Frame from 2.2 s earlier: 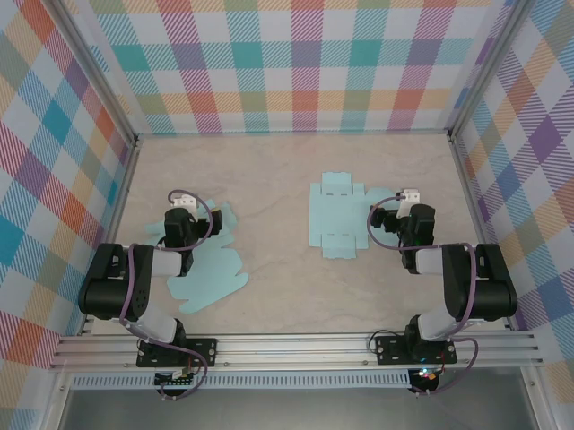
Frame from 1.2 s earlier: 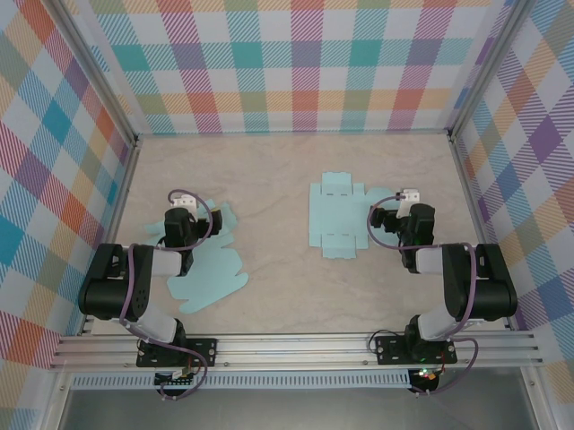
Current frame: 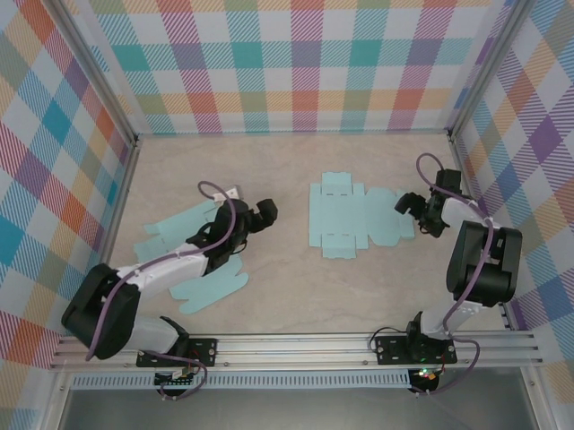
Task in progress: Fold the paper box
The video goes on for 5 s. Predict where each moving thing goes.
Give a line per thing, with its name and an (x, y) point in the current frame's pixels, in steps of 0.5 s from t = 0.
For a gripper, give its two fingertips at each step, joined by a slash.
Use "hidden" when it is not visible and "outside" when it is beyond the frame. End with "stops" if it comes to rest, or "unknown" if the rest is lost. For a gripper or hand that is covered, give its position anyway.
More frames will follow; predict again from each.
light blue paper box blank: (355, 216) (351, 218) (345, 221) (342, 224) (342, 225) (342, 225) (342, 224) (344, 222) stops
robot's left gripper: (243, 215)/(269, 204) (258, 217)/(284, 207) (257, 224)/(280, 214) (268, 247)/(285, 238) (274, 245)/(286, 238) (277, 242)/(289, 236) (282, 240)/(293, 234) (300, 225)/(307, 220) (300, 223)/(308, 217) (298, 222)/(301, 220) (294, 216)/(300, 212)
robot's right gripper: (401, 209)/(424, 225) (394, 223)/(406, 234) (383, 241)/(391, 249) (376, 250)/(383, 259) (368, 241)/(377, 250) (369, 252)/(377, 260) stops

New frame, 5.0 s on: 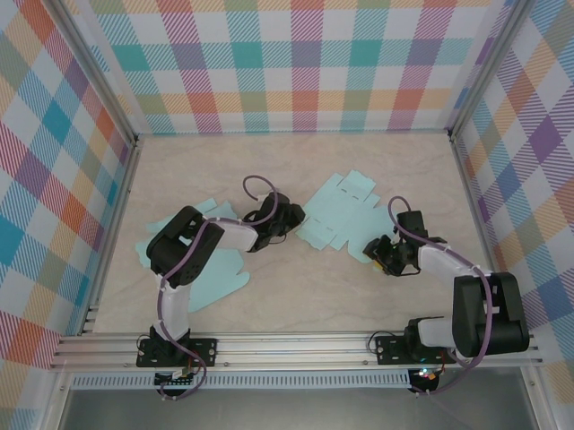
light blue paper box blank: (347, 219) (347, 219) (347, 219) (346, 223) (344, 228) (333, 220) (318, 215) (316, 229) (313, 234) (311, 235) (308, 231)
robot's left gripper: (293, 216)/(299, 212) (295, 213)/(301, 208) (297, 214)/(300, 212) (301, 215)/(305, 212) (302, 214)/(302, 214) (295, 191)/(296, 191) (282, 185)/(282, 185) (285, 190)/(285, 190) (283, 193)/(283, 193) (280, 193)/(280, 194) (279, 189)/(279, 190)
robot's right gripper: (365, 254)/(374, 262) (365, 255)/(374, 263) (365, 254)/(373, 263) (364, 253)/(373, 262) (361, 250)/(372, 259) (355, 215)/(369, 221) (357, 178)/(377, 172) (344, 186)/(359, 172) (342, 194)/(355, 180) (345, 194)/(358, 179) (347, 188)/(347, 187)

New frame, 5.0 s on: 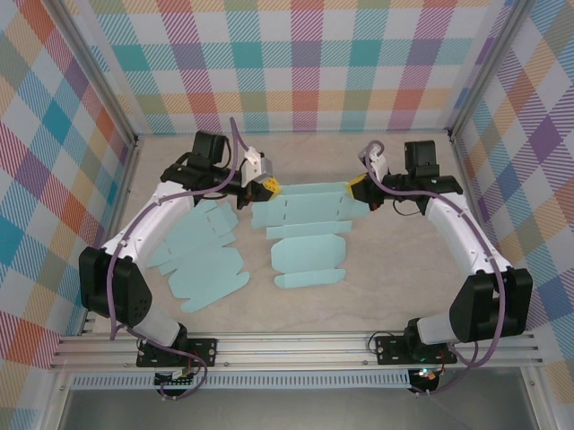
light blue paper box blank: (309, 231) (304, 231) (300, 230) (299, 231) (310, 234) (317, 235) (322, 235) (326, 238) (326, 236) stops
robot's left gripper: (279, 190)/(279, 190) (266, 158)/(276, 187) (282, 165)/(287, 191) (282, 178)/(283, 181) (287, 197)/(287, 197) (291, 203)/(291, 204) (297, 204)/(297, 204) (300, 206)/(300, 206) stops
robot's right gripper: (347, 187)/(347, 187) (341, 190)/(341, 190) (334, 195)/(334, 195) (334, 196)/(334, 196) (335, 198)/(348, 186) (356, 192)/(375, 194) (343, 191)/(361, 196) (337, 194)/(355, 200) (334, 196)/(347, 203) (336, 195)/(342, 199) (362, 207)/(373, 214)

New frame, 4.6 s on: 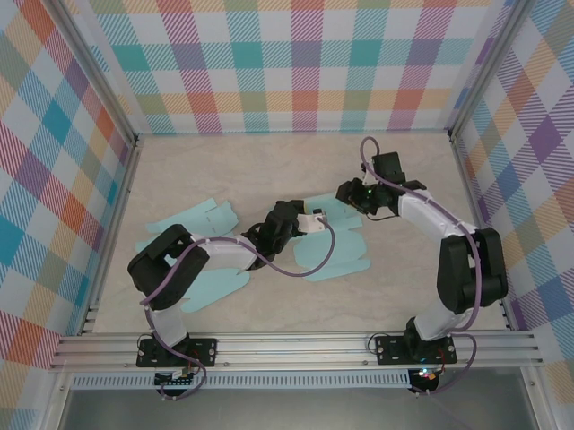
robot's right gripper: (337, 196)/(345, 201) (362, 216)/(373, 222) (356, 227)/(366, 234) (351, 220)/(359, 226) (345, 213)/(351, 218) (344, 217)/(347, 220) (375, 194)/(381, 199) (384, 176)/(388, 180) (367, 187)/(370, 190) (359, 194)/(363, 197) (353, 211)/(359, 214)

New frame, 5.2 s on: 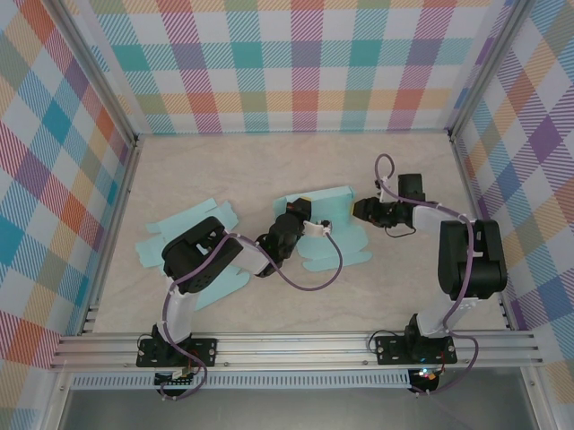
robot's left gripper: (308, 199)/(308, 200) (308, 199)/(308, 200) (309, 199)/(309, 199) (309, 199)/(309, 199) (311, 199)/(311, 199) (310, 199)/(310, 199) (312, 199)/(312, 200) (282, 155)/(307, 179) (239, 170)/(267, 182) (266, 185)/(285, 198) (285, 191)/(292, 196)
robot's right gripper: (351, 212)/(358, 215) (345, 208)/(354, 211) (342, 205)/(351, 206) (345, 204)/(350, 204) (348, 203)/(352, 203) (351, 204)/(353, 204) (355, 207)/(357, 207) (369, 207)/(370, 208) (361, 207)/(363, 207) (356, 208)/(357, 208) (351, 209)/(352, 209)

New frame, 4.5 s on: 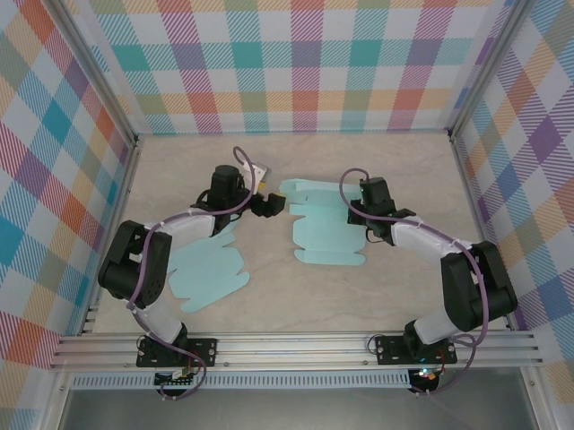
robot's left gripper: (266, 185)/(285, 197) (285, 191)/(291, 196) (287, 197)/(288, 198) (282, 204)/(283, 204) (284, 210)/(286, 210) (273, 190)/(293, 193) (271, 183)/(294, 185) (276, 193)/(298, 196) (290, 188)/(314, 193) (266, 198)/(291, 196) (268, 233)/(288, 228)
robot's right gripper: (356, 208)/(357, 208) (351, 209)/(352, 209) (354, 205)/(355, 205) (346, 202)/(347, 202) (349, 216)/(350, 216) (362, 218)/(363, 218) (359, 213)/(361, 213) (355, 209)/(357, 209) stops

